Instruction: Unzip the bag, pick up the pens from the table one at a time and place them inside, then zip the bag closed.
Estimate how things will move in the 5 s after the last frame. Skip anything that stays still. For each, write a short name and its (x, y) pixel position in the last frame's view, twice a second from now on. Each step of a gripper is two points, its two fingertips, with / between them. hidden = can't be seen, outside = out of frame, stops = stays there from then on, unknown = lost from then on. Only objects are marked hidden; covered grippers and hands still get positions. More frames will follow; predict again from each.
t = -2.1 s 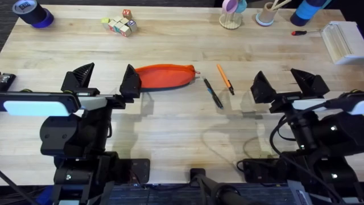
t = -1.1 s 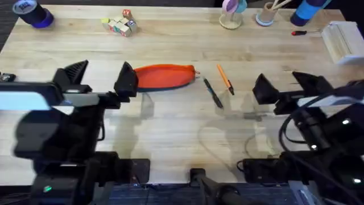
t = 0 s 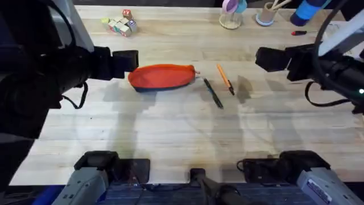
robot's left gripper: (93, 50)/(128, 54) (101, 47)/(132, 67) (105, 57)/(129, 78) (110, 55)/(131, 74) (112, 57)/(133, 76) (122, 61)/(139, 77) (126, 65)/(142, 79) (135, 72)/(135, 72) stops
robot's right gripper: (261, 48)/(291, 46) (260, 49)/(290, 46) (260, 48)/(290, 46) (260, 49)/(290, 46) (260, 49)/(290, 46) (260, 49)/(290, 46) (260, 49)/(290, 46) (260, 49)/(290, 46) (247, 54)/(271, 49) (238, 54)/(256, 57) (232, 47)/(245, 58)

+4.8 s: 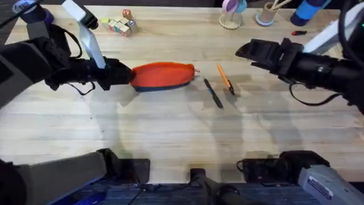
robot's right gripper: (239, 51)/(254, 61) (223, 47)/(234, 60) (217, 54)/(226, 68) (211, 55)/(221, 68) (200, 57)/(212, 68) (186, 59)/(197, 72) (188, 62)/(194, 69) (191, 65)/(191, 65) (189, 60)/(189, 60) (185, 63)/(185, 63) (181, 60)/(181, 60)

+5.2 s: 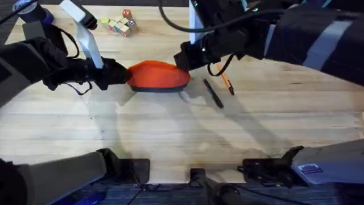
orange zippered pencil bag: (158, 76) (152, 73) (150, 72) (159, 79) stops
robot's right gripper: (180, 63)/(180, 63) (171, 63)/(171, 63) (149, 47)/(149, 47) (155, 37)/(155, 37) (180, 26)/(208, 25) (194, 30)/(222, 30) (210, 32)/(232, 40) (200, 51)/(216, 62) (200, 53)/(211, 67) (198, 64)/(209, 79) (193, 68)/(206, 80)

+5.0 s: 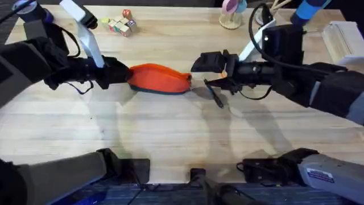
robot's right gripper: (193, 68)/(206, 80) (189, 69)/(202, 82) (180, 67)/(193, 80) (179, 71)/(188, 81) (184, 72)/(187, 76) (187, 72)/(187, 72) (177, 67)/(177, 67) (175, 56)/(175, 56) (180, 56)/(180, 56) (189, 55)/(189, 55) (191, 62)/(217, 54)

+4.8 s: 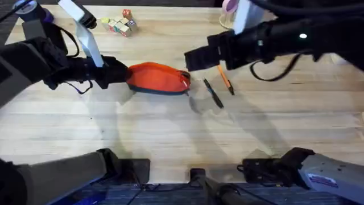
robot's right gripper: (188, 62)/(214, 56) (192, 63)/(218, 55) (179, 82)/(204, 71) (172, 83)/(196, 70) (169, 86)/(189, 74) (169, 82)/(184, 73) (175, 78)/(180, 75) (177, 75)/(177, 75) (167, 71)/(167, 71) (154, 69)/(154, 69) (134, 63)/(134, 63)

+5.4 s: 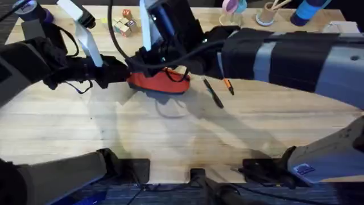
robot's left gripper: (133, 69)/(133, 69) (133, 69)/(133, 69) (133, 69)/(133, 69) (128, 61)/(143, 75) (127, 61)/(143, 76) (107, 53)/(130, 74) (103, 64)/(129, 88) stops
robot's right gripper: (129, 62)/(129, 62) (136, 48)/(161, 35) (145, 48)/(170, 33) (147, 51)/(171, 35) (148, 57)/(169, 36) (154, 60)/(173, 38) (166, 51)/(166, 51) (162, 65)/(162, 65) (161, 70)/(161, 70) (160, 73)/(160, 73) (159, 85)/(164, 65)

